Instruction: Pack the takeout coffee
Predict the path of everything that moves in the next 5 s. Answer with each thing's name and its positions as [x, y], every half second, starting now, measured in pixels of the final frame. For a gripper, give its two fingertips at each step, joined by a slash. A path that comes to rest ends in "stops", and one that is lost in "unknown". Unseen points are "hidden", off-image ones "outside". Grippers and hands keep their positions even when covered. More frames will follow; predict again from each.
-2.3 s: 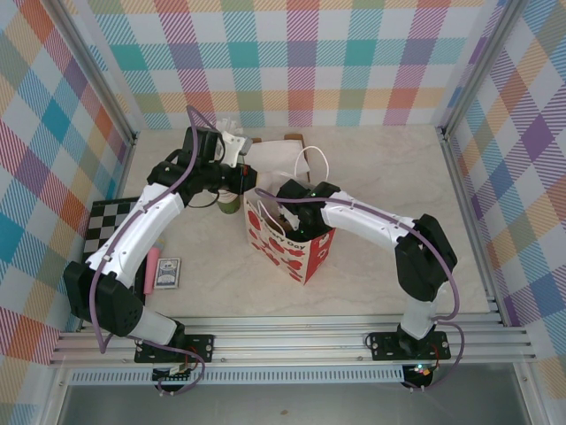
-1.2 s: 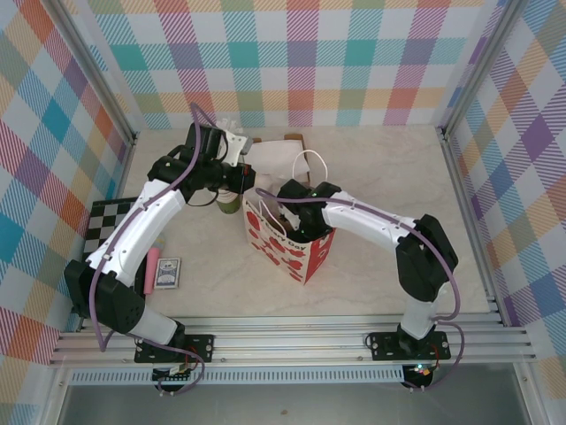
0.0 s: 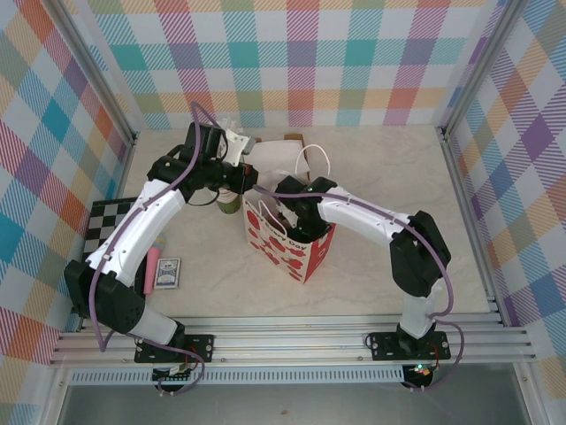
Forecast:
robot's right gripper: [291, 255]/[312, 243] [292, 251]/[313, 239] [292, 251]/[313, 238] [290, 252]/[315, 238] [288, 250]/[315, 235] [286, 243]/[313, 227] [286, 237]/[314, 221] [286, 239]/[314, 222] [285, 235]/[314, 217] [286, 231]/[314, 212] [275, 207]/[303, 186]

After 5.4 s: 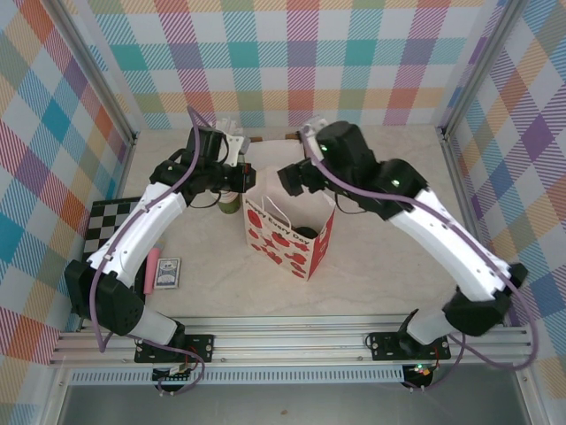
paper bag with red print: [288, 221] [287, 220] [289, 219] [299, 212] [312, 202] [320, 191] [326, 185] [333, 187] stops
coffee cup with black lid: [304, 241] [303, 240] [307, 236] [312, 231] hidden hidden hidden hidden hidden hidden hidden
robot's left gripper: [255, 178]/[256, 178] [255, 177]/[255, 177] [257, 179]/[257, 179] [269, 182]/[269, 182] [279, 183]/[280, 183] [289, 164]/[289, 164] [303, 168]/[303, 168] [294, 169]/[307, 167] [233, 147]/[268, 140] [174, 141]/[196, 133] [189, 141]/[199, 137]
robot's right gripper: [286, 170]/[322, 151] [319, 200]/[351, 205] [330, 217]/[330, 217] [345, 190]/[345, 190] [356, 174]/[356, 174] [367, 164]/[367, 164] [374, 160]/[374, 160] [369, 155]/[380, 157] [379, 147]/[412, 156] [361, 149]/[388, 157] [358, 147]/[384, 155]

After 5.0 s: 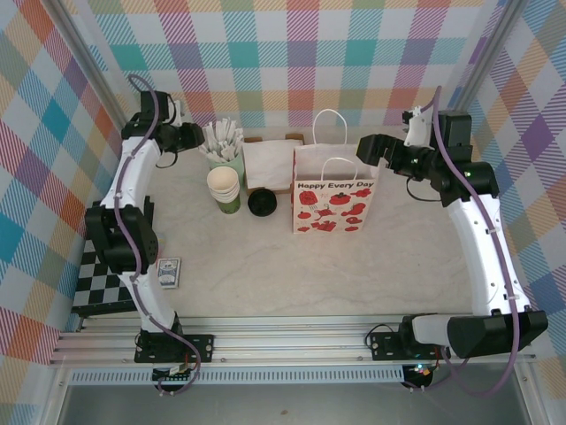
white wrapped straw: [213, 159] [213, 159] [202, 147] [203, 134] [238, 145] [254, 150] [272, 147] [295, 140] [302, 143] [306, 156] hidden
robot's left gripper: [188, 141]/[199, 137] [197, 134]/[197, 134] [184, 119]/[185, 119] [172, 103]/[173, 103] [221, 114]/[221, 114] [234, 117]/[235, 117] [231, 118]/[239, 117] [178, 135]/[212, 125] [204, 157]/[234, 147] [234, 174]/[262, 166] [253, 179]/[280, 180]
robot's right gripper: [358, 147]/[384, 155] [355, 148]/[381, 155] [343, 148]/[370, 152] [282, 164]/[301, 144] [239, 163]/[248, 137] [226, 149]/[235, 129] [237, 139]/[237, 139] [287, 98]/[288, 97] [298, 118]/[298, 118] [300, 123]/[311, 123] [300, 118]/[335, 118]

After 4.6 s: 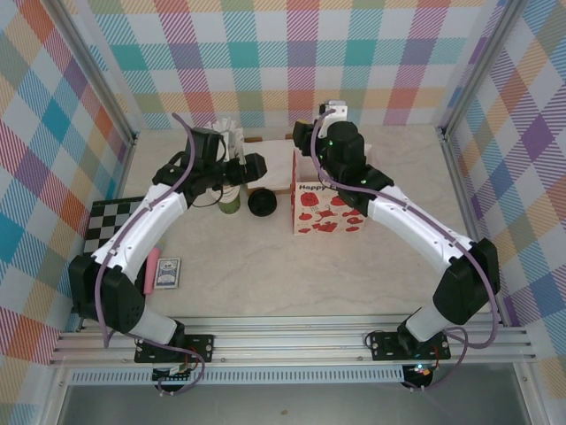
paper bag with red print: [333, 189] [333, 189] [333, 188] [334, 185] [335, 183] [335, 183] [335, 183] [331, 183] [327, 183] [322, 184] [316, 185]
white paper napkin: [275, 164] [275, 164] [275, 164] [275, 164] [275, 164] [275, 159] [275, 153] [267, 137] [259, 121] [266, 125] [274, 129]
robot's left gripper: [235, 175]/[263, 168] [255, 179]/[279, 185] [259, 174]/[278, 193] [265, 171]/[278, 190] [268, 173]/[277, 185] [273, 174]/[274, 175] [267, 157]/[268, 157] [255, 130]/[255, 130] [237, 126]/[237, 126] [237, 120]/[237, 121] [246, 121]/[246, 121]
robot's right gripper: [300, 122]/[315, 122] [311, 117]/[347, 117] [370, 135]/[408, 144] [375, 138]/[412, 147] [377, 142]/[415, 152] [383, 148]/[420, 159] [381, 156]/[410, 168] [374, 163]/[381, 164] [362, 166]/[364, 166] [345, 145]/[370, 143] [302, 156]/[321, 125]

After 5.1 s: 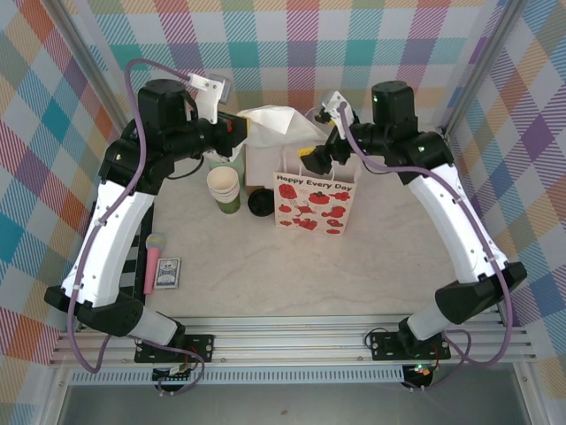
white paper napkin: [275, 129] [279, 134] [288, 138] [288, 155] [293, 158] [293, 156] [290, 154] [289, 152] [295, 138] [323, 126] [325, 143]
robot's left gripper: [247, 122]/[248, 122] [257, 129]/[257, 129] [258, 150]/[272, 168] [252, 128]/[262, 163] [280, 143]/[279, 165] [273, 152]/[273, 153] [272, 150]/[272, 151] [272, 157]/[272, 158] [265, 139]/[275, 167] [289, 143]/[301, 167] [301, 152]/[308, 168]
robot's right gripper: [298, 153]/[316, 120] [293, 136]/[294, 132] [293, 120]/[293, 120] [287, 134]/[288, 133] [285, 141]/[285, 139] [317, 169]/[331, 142] [309, 171]/[325, 134] [293, 158]/[297, 141] [317, 127]/[317, 127] [344, 116]/[345, 115] [344, 130]/[344, 130]

